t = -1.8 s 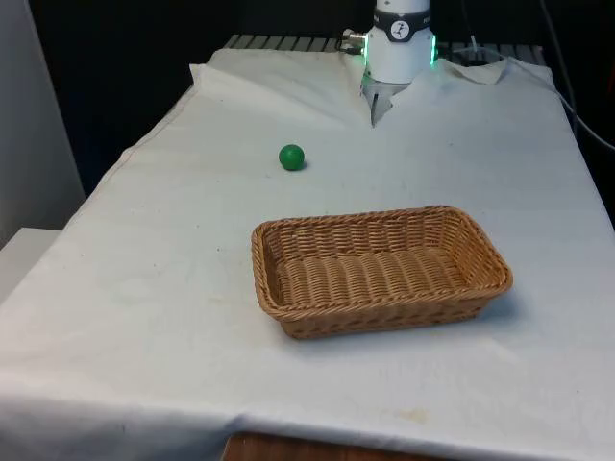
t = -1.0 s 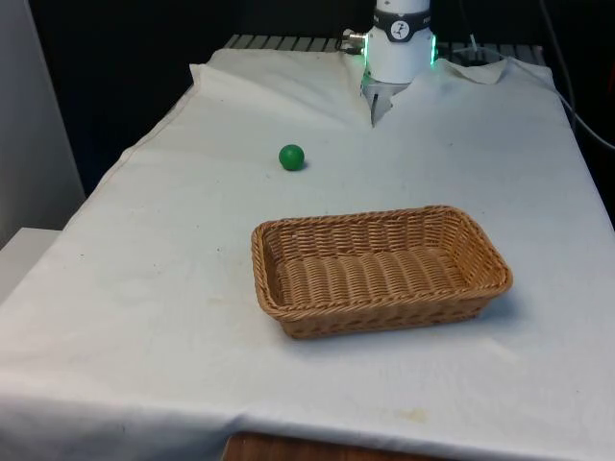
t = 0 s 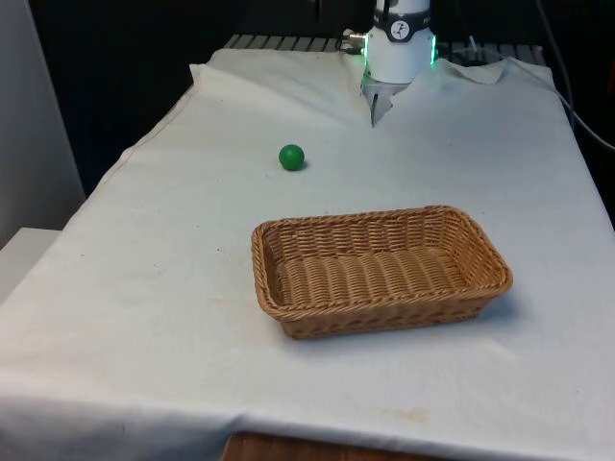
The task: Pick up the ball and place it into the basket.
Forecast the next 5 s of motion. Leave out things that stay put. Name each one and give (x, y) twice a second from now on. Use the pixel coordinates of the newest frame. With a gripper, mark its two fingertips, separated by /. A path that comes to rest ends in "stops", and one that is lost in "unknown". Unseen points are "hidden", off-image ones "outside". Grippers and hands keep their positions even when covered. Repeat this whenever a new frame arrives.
robot gripper: (317, 19)/(384, 19) (301, 41)/(365, 42) (285, 62)/(346, 65) (272, 84)/(330, 88) (272, 100)/(327, 107) (266, 114)/(320, 124) (261, 127)/(314, 139) (255, 132)/(308, 144) (250, 136)/(303, 147) (254, 141)/(307, 151) (258, 146)/(311, 155)

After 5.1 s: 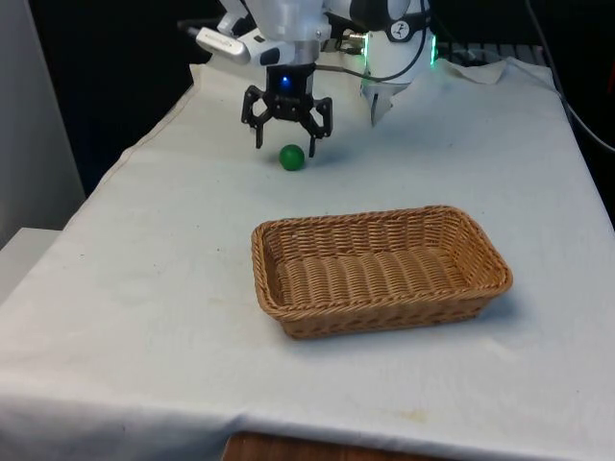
green ball: (292, 158) (289, 158) (287, 155) (297, 141) (301, 131) (308, 127) (315, 126) (328, 132) (351, 144) (378, 171) (403, 213)
robot gripper: (258, 147)/(311, 156) (267, 153)/(305, 159) (272, 154)/(302, 158) (282, 143)/(312, 146) (284, 134)/(317, 134) (291, 131)/(325, 132) (298, 130)/(334, 131) (310, 136)/(347, 137) (331, 150)/(371, 148) (358, 177)/(399, 175) (382, 219)/(424, 217)

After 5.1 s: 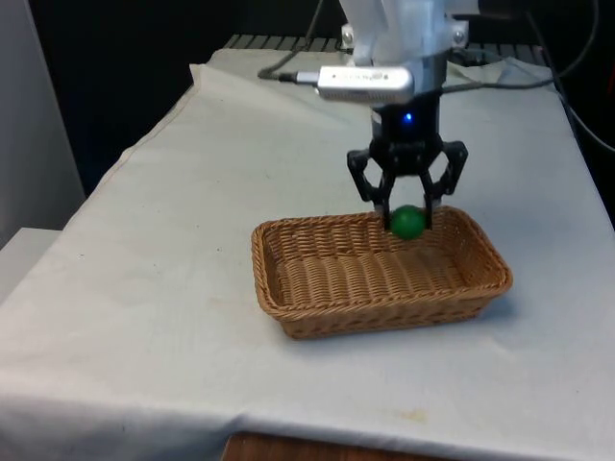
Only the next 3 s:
green ball: (407, 222) (410, 253) (413, 273) (417, 284) (419, 289) stops
robot gripper: (387, 228)/(429, 227) (379, 237)/(444, 231) (377, 226)/(452, 219) (379, 202)/(455, 194) (378, 178)/(454, 171) (376, 154)/(451, 148) (374, 134)/(449, 130)

